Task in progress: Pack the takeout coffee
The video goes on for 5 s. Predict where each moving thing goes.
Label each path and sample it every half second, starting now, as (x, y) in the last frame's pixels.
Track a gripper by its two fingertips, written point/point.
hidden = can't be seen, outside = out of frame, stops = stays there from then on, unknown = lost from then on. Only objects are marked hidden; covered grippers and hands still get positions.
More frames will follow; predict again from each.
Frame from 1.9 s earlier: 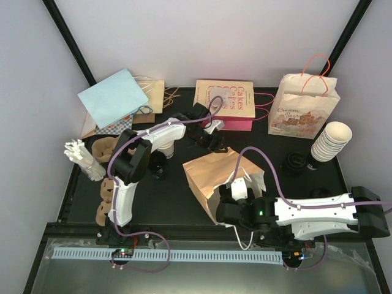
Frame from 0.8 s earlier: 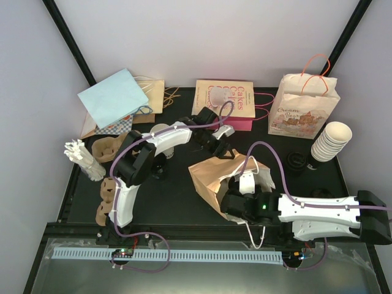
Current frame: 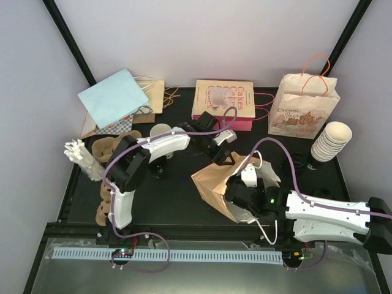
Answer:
brown paper bag with white handles: (235, 187) (233, 183) (230, 177) (223, 171) (215, 166) (211, 165) (210, 165) (210, 165) (208, 165) (208, 166) (206, 175)
brown pulp cup carrier: hidden hidden (218, 183) (216, 180) (212, 177) (210, 175) (209, 175) (209, 174) (207, 172) (203, 171) (198, 176)
robot's left gripper: (227, 156)/(234, 165) (223, 159)/(230, 168) (220, 158)/(227, 168) (205, 159)/(217, 168) (187, 144)/(204, 152) (177, 142)/(194, 150) (179, 140)/(193, 148) (190, 145)/(199, 150) (194, 148)/(194, 148) (193, 146)/(193, 146) (196, 152)/(196, 152)
robot's right gripper: (234, 184)/(250, 180) (230, 183)/(246, 177) (227, 180)/(243, 173) (221, 175)/(236, 166) (214, 169)/(228, 160) (211, 168)/(225, 159) (211, 169)/(225, 159) (211, 168)/(224, 159) (212, 165)/(226, 156) (210, 168)/(225, 158) (204, 185)/(219, 175)

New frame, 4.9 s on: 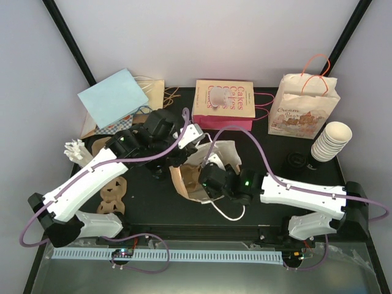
brown paper bag with white handles: (205, 172) (209, 185) (215, 189) (218, 190) stops
robot's left gripper: (196, 150)/(196, 150) (197, 166)/(197, 166) (202, 177)/(202, 177) (208, 180)/(208, 180) stops
robot's right gripper: (205, 182)/(220, 172) (205, 195)/(220, 185) (210, 196)/(233, 189) (212, 195)/(235, 191) (212, 190)/(235, 188) (211, 186)/(235, 186) (216, 187)/(236, 186) (216, 187)/(236, 186) (218, 187)/(237, 186) (213, 187)/(237, 186) (212, 186)/(236, 185)

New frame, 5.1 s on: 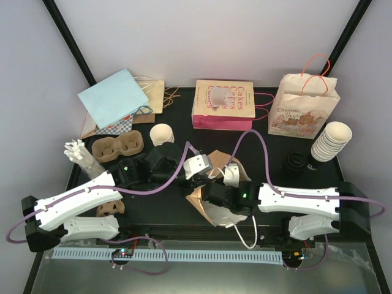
brown paper bag with white handles: (219, 189) (219, 187) (219, 183) (219, 181) (219, 182) (216, 180) (208, 172) (208, 170) (206, 172) (203, 174) (204, 179)
white paper coffee cup: hidden hidden hidden hidden hidden (210, 176) (204, 171) (202, 170) (200, 170) (199, 172) (201, 175)
robot's left gripper: (210, 181)/(210, 181) (210, 181)/(210, 181) (208, 182)/(208, 182) (207, 181)/(207, 181) (207, 182)/(207, 182) (207, 181)/(207, 181) (203, 174)/(203, 174) (191, 171)/(191, 171) (181, 175)/(181, 175) stops
robot's right gripper: (212, 186)/(236, 185) (209, 185)/(233, 184) (206, 185)/(230, 184) (204, 185)/(226, 183) (208, 183)/(229, 181) (217, 180)/(237, 178) (237, 175)/(255, 174) (260, 176)/(282, 177) (250, 181)/(270, 182) (239, 186)/(263, 187) (246, 165)/(263, 164)

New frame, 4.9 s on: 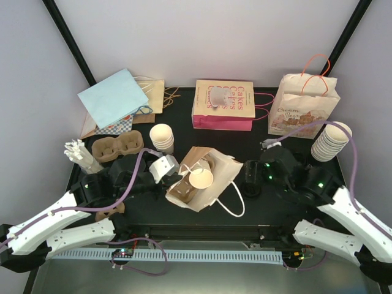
brown paper bag with white handles: (203, 178) (205, 181) (206, 183) (203, 184) (204, 187) (204, 187) (205, 187) (206, 186) stops
robot's left gripper: (181, 176)/(181, 176) (186, 175)/(186, 175) (186, 175)/(186, 175) (186, 175)/(186, 175) (189, 179)/(189, 179) stops
robot's right gripper: (244, 166)/(263, 165) (247, 168)/(248, 167) (233, 177)/(233, 177) (222, 192)/(222, 192) (209, 205)/(209, 205) (206, 195)/(206, 194) (203, 195)/(204, 194) (206, 194)/(218, 191) (208, 192)/(221, 188) (210, 192)/(223, 186) (207, 186)/(220, 178)

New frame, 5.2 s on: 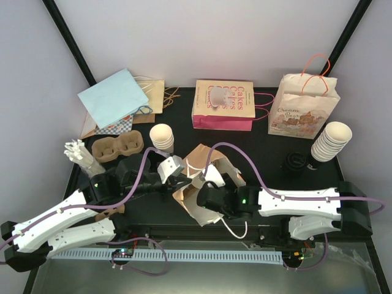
brown paper bag with white handles: (208, 184) (208, 182) (207, 178) (206, 177) (205, 175) (206, 176) (207, 176) (209, 178) (212, 178) (211, 166) (200, 144)
brown pulp cup carrier: (198, 179) (197, 179) hidden hidden hidden hidden (197, 179) (202, 181) (206, 182) (206, 171) (195, 149)
white paper coffee cup: (203, 175) (203, 174) hidden hidden hidden hidden (205, 170) (217, 157) (241, 142) (279, 132) (267, 142)
robot's left gripper: (191, 180)/(191, 180) (191, 179)/(191, 179) (190, 178)/(190, 178) (190, 178)/(190, 178) (188, 177)/(188, 177) (189, 178)/(189, 178) (191, 180)/(191, 180) (191, 178)/(191, 178) (190, 175)/(190, 175) (194, 151)/(194, 151) (186, 132)/(186, 132)
robot's right gripper: (207, 184)/(220, 175) (203, 185)/(215, 176) (201, 183)/(214, 175) (205, 180)/(216, 173) (204, 175)/(209, 171) (211, 172)/(211, 172) (218, 172)/(218, 172) (228, 169)/(228, 169) (255, 153)/(255, 153) (293, 150)/(293, 150) (283, 156)/(283, 156)

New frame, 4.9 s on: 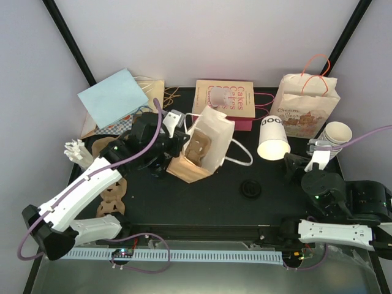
brown paper bag with white handles: (202, 146) (195, 139) (188, 134) stops
brown pulp cup carrier: (196, 151) (193, 146) (189, 143) stops
white paper coffee cup: (273, 138) (250, 154) (239, 162) (224, 184) (212, 200) (208, 205) (203, 203) (197, 200) stops
robot's left gripper: (188, 137)/(188, 137) (179, 127)/(179, 127) (174, 121)/(174, 121) (175, 118)/(176, 118) (167, 114)/(182, 118) (157, 116)/(174, 124) (148, 130)/(166, 139) (146, 140)/(163, 150) (141, 158)/(160, 169) (138, 166)/(157, 173) (138, 168)/(158, 175)
robot's right gripper: (286, 154)/(286, 154) (255, 166)/(255, 166) (253, 172)/(253, 172) (241, 185)/(241, 185) (227, 199)/(227, 199) (221, 203)/(221, 203) (212, 194)/(215, 193) (210, 192)/(213, 190) (222, 188)/(244, 182) (236, 184)/(259, 184) (238, 185)/(259, 186)

